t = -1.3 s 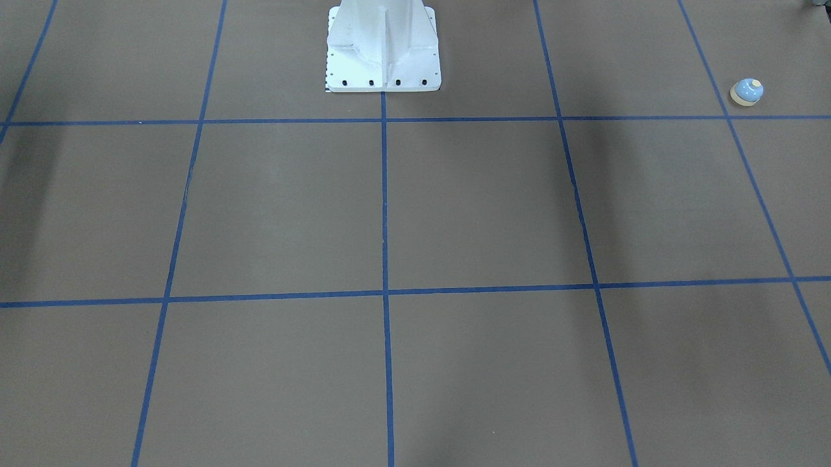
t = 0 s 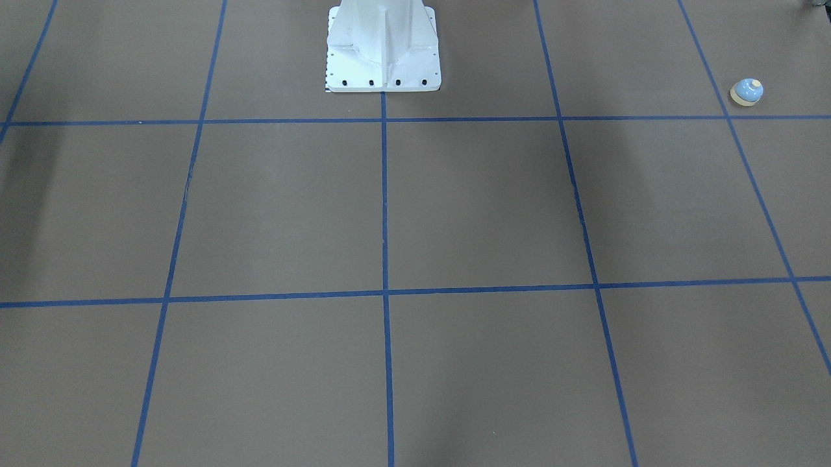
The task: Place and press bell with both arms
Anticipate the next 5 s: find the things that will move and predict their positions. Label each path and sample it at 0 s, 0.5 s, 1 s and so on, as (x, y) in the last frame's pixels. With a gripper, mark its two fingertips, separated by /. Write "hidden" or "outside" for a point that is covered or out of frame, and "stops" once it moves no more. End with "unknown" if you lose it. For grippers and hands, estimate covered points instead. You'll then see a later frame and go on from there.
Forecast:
robot's left gripper: outside outside/(830, 85) (807, 51)/(769, 91) (779, 41)/(762, 86) (731, 44)/(730, 85) (719, 49)/(731, 83) (721, 59)/(735, 90) (730, 66)/(743, 96) (742, 68)/(754, 98) (748, 69)/(760, 99) (753, 69)/(764, 100)

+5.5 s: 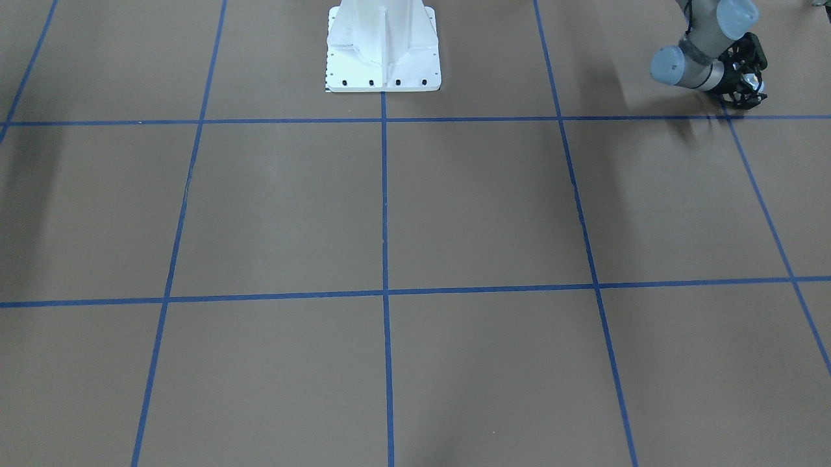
light blue call bell: (747, 92) (777, 91) (807, 90) (828, 90) hidden (754, 269) (642, 295) (549, 297) (460, 292) (381, 288) (382, 290)
robot's left gripper: (757, 73)/(765, 97) (772, 70)/(779, 91) (819, 47)/(821, 73) outside outside/(829, 206) (779, 280)/(747, 298) (641, 317)/(603, 321) (475, 297)/(439, 290) (412, 317)/(376, 309) (393, 306)/(360, 298) (391, 307)/(358, 299)

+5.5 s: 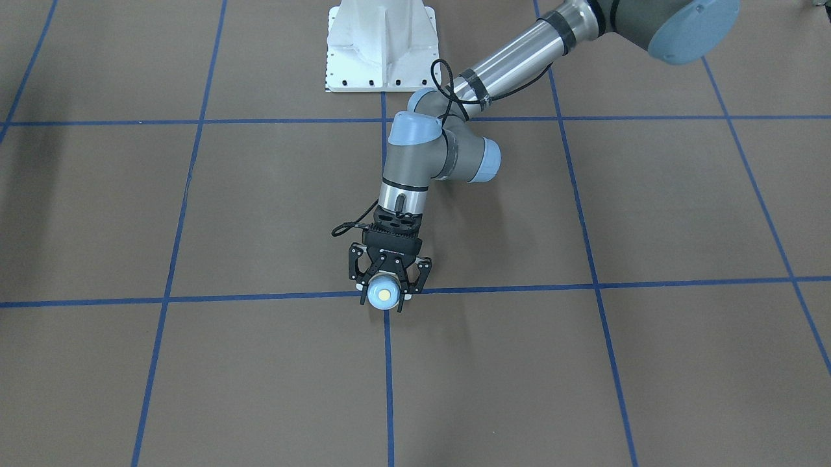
robot's left gripper: (397, 309)/(365, 302) (395, 306)/(363, 299) (395, 304)/(364, 297) (400, 302)/(360, 294) (398, 302)/(350, 291) (432, 330)/(378, 318) (531, 352)/(475, 342) (685, 338)/(627, 326) (800, 285)/(733, 274) outside/(794, 217) outside/(804, 203)
robot's right gripper: outside outside outside outside outside outside (9, 240)/outside (164, 261)/(105, 265) (257, 248)/(202, 249) (343, 254)/(295, 252) (374, 268)/(366, 268)

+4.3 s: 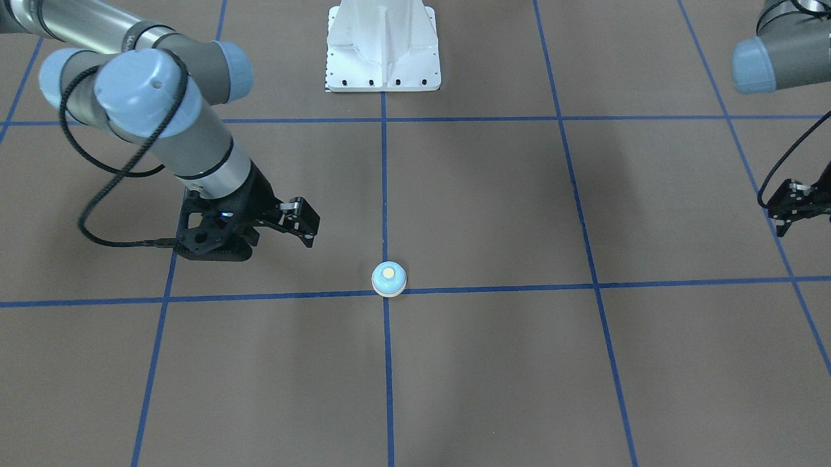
robot's left gripper: outside/(781, 234) outside/(802, 204) outside/(804, 203) outside/(805, 203) outside/(804, 204) outside/(804, 204) outside/(804, 204) outside/(806, 204) outside/(818, 193) outside outside
robot's right gripper: (310, 246)/(259, 245) (371, 268)/(349, 266) (383, 270)/(383, 270) (387, 277)/(387, 277) (387, 277)/(387, 277) (387, 276)/(387, 276) (389, 276)/(389, 276) (398, 271)/(394, 270) (327, 270)/(281, 270) (168, 256)/(103, 266) (7, 218)/outside

